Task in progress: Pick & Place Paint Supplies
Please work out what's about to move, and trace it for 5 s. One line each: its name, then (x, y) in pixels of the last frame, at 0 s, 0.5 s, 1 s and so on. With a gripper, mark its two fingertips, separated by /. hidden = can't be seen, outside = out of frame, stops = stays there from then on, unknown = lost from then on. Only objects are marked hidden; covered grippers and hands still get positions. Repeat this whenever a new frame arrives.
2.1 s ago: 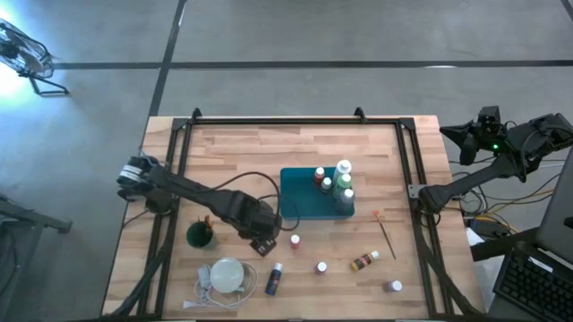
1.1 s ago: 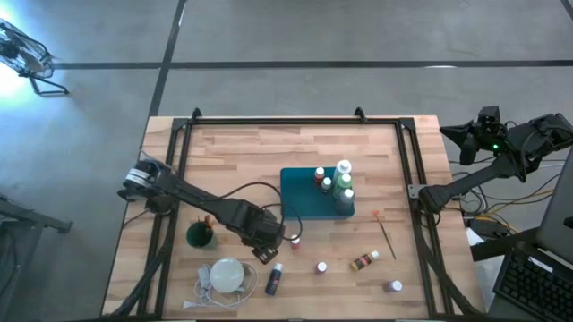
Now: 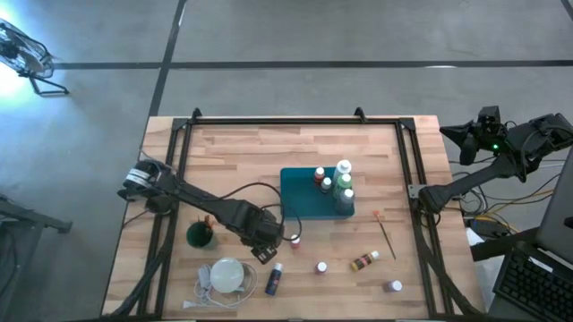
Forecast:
robot's left gripper: (252, 239)/(260, 248) (254, 240)/(259, 246) (256, 236)/(261, 242) (269, 215)/(274, 220) (289, 188)/(293, 194) (296, 172)/(301, 177) (300, 164)/(305, 168) (301, 170)/(306, 173) stops

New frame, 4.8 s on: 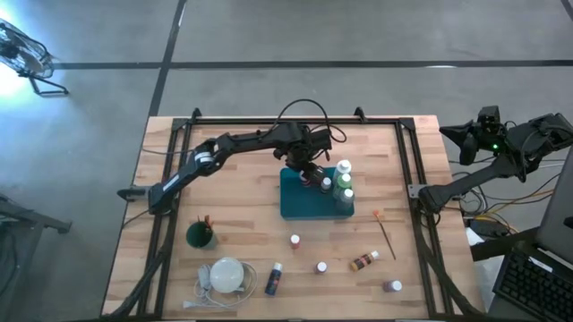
robot's left gripper: (299, 171)/(306, 176) (300, 169)/(307, 174) (299, 168)/(308, 174) (303, 163)/(314, 170) (288, 152)/(297, 162) (246, 154)/(249, 170) (217, 147)/(220, 163) (207, 161)/(208, 176) (189, 153)/(192, 168) stops
robot's right gripper: (438, 130)/(438, 130) (438, 130)/(438, 130) (438, 130)/(438, 130) (438, 130)/(438, 130) (438, 130)/(438, 130) (438, 130)/(438, 130) (439, 128)/(439, 128) (443, 119)/(443, 119) (441, 122)/(441, 122) (447, 108)/(447, 108) (414, 123)/(414, 123)

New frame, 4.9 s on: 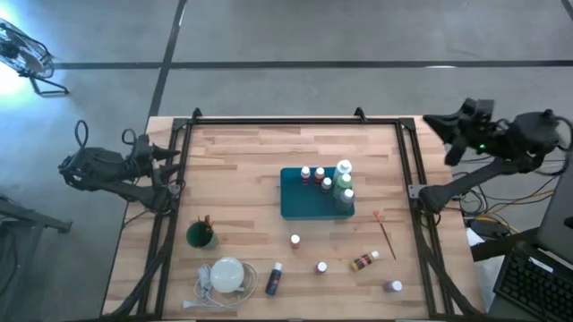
thin paintbrush with orange bristles: (386, 235) (386, 235) (386, 235) (386, 235) (386, 235) (386, 235) (386, 235) (385, 236) (384, 236) (387, 231) (389, 221)
robot's right gripper: (422, 117)/(422, 117) (397, 161)/(397, 161) (396, 185)/(399, 181) (381, 208)/(389, 200) (376, 213)/(384, 206) (373, 217)/(381, 211) (372, 220)/(380, 213) (372, 217)/(378, 211) (375, 214)/(378, 211) (373, 211)/(373, 211) (383, 196)/(383, 196)

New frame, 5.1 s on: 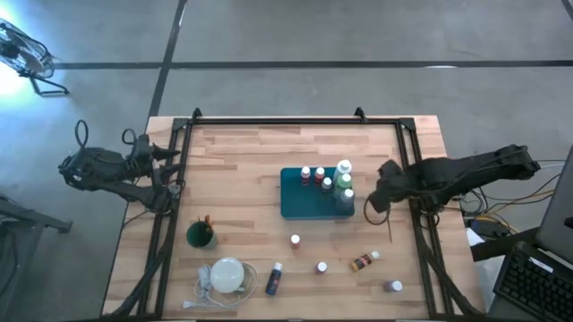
thin paintbrush with orange bristles: (388, 217) (364, 205) (338, 201) (309, 204) (286, 197) (279, 192) (280, 193) (278, 191) (275, 187) (272, 182) (245, 172)
robot's left gripper: (185, 154)/(190, 166) (185, 154)/(190, 166) (185, 153)/(190, 165) (185, 132)/(187, 138) (224, 152)/(222, 164) (270, 170)/(268, 186) (282, 171)/(277, 189) (285, 171)/(281, 187) (284, 177)/(283, 178) (279, 174)/(279, 175) (246, 151)/(247, 152)
robot's right gripper: (383, 191)/(383, 191) (372, 164)/(372, 164) (330, 170)/(330, 170) (296, 177)/(296, 177) (273, 169)/(273, 169) (271, 169)/(271, 169) (272, 170)/(272, 170) (272, 170)/(272, 170) (272, 170)/(272, 169) (286, 167)/(286, 162) (327, 148)/(332, 138)

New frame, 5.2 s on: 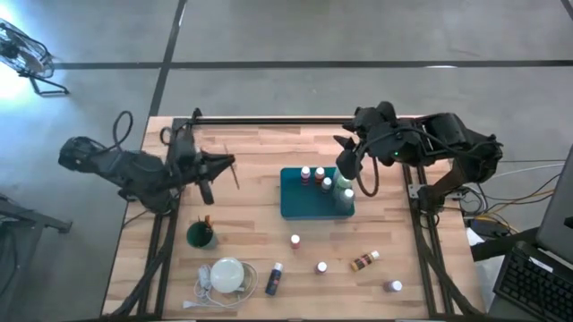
thin paintbrush with orange bristles: (232, 167) (201, 196) (181, 213) (184, 220) (194, 225) (198, 228) stops
robot's left gripper: (236, 155)/(236, 156) (208, 186)/(208, 187) (177, 208)/(177, 210) (188, 216)/(188, 217) (196, 226)/(196, 227) (201, 231)/(201, 232) (202, 232)/(202, 233) (202, 230)/(202, 235) (199, 232)/(197, 243) (185, 209)/(183, 224) (175, 152)/(177, 166)
robot's right gripper: (335, 137)/(342, 128) (335, 135)/(341, 128) (332, 141)/(336, 137) (329, 146)/(335, 142) (327, 136)/(335, 132) (329, 134)/(334, 131) (329, 134)/(333, 132) (328, 135)/(335, 131) (328, 135)/(335, 131) (322, 144)/(325, 142) (320, 149)/(320, 149)

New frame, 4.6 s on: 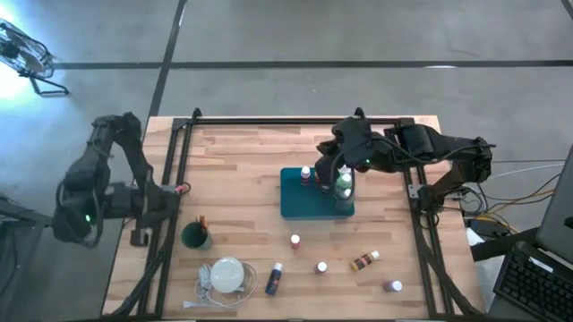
robot's left gripper: (184, 199)/(183, 213) (174, 146)/(176, 159) (174, 131)/(180, 143) (177, 124)/(185, 138) (251, 158)/(256, 174) (285, 190)/(288, 203) (294, 221)/(298, 231) (280, 241)/(281, 249) (279, 250)/(277, 259) (273, 252)/(268, 259) (282, 244)/(278, 253)
robot's right gripper: (319, 146)/(321, 144) (323, 150)/(323, 150) (334, 136)/(334, 136) (337, 128)/(337, 128) (348, 122)/(348, 122) (362, 128)/(362, 127) (360, 129)/(360, 129) (359, 130)/(359, 129) (359, 128)/(359, 127) (355, 123)/(355, 123) (346, 124)/(346, 124)

